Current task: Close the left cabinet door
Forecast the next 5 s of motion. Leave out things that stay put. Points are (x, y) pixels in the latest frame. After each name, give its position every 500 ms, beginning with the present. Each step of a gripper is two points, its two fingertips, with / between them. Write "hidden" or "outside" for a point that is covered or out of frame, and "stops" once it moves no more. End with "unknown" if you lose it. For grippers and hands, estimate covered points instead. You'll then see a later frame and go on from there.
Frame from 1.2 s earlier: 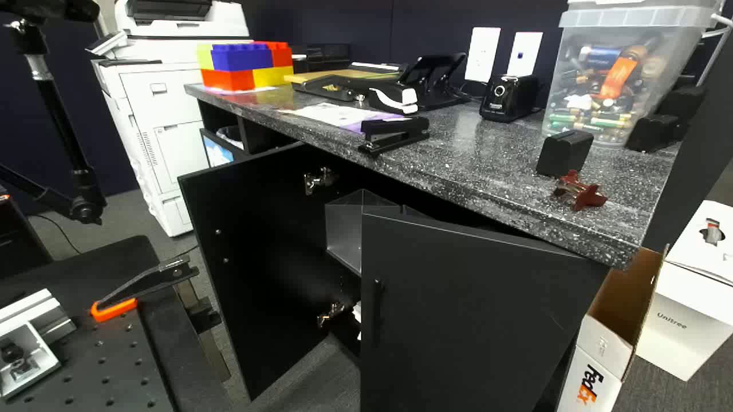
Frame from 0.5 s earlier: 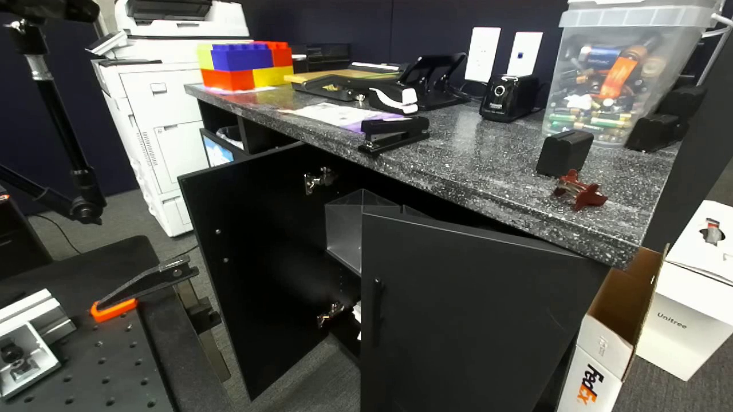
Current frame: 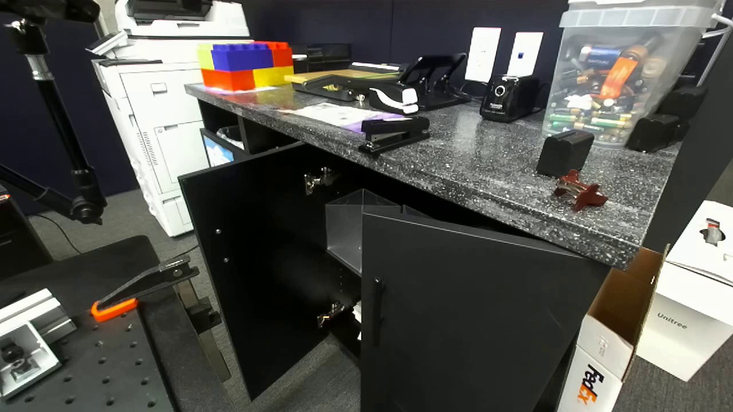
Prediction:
black cabinet door: (261, 265) (261, 265) (261, 265) (261, 265) (261, 265) (261, 265) (265, 267) (279, 273) (298, 281) (314, 284) (327, 284)
black robot gripper: outside (188, 55)/(226, 66) (207, 97)/(239, 108) (213, 132)/(241, 142) (210, 140)/(235, 152) (211, 152)/(234, 164) (213, 164)/(234, 177) (217, 188)/(234, 200) (238, 223)/(253, 235) (275, 248)/(296, 256) (315, 247)/(340, 245)

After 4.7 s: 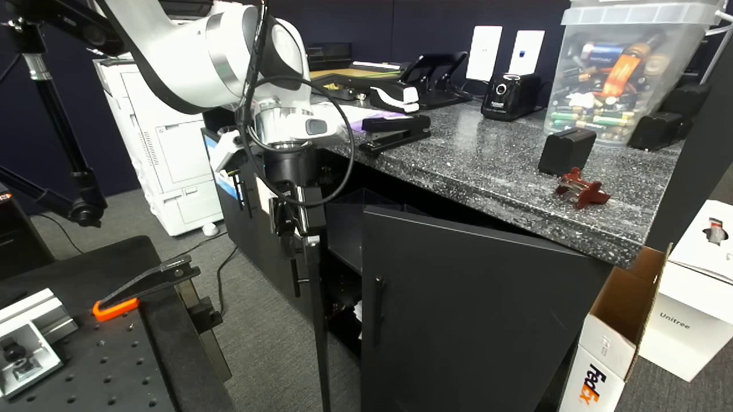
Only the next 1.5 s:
black cabinet door: (318, 285) (331, 283) (339, 280) (340, 277)
black robot gripper: (287, 255)/(312, 261) (328, 242)/(354, 237) (346, 222)/(372, 212) (334, 200)/(360, 192)

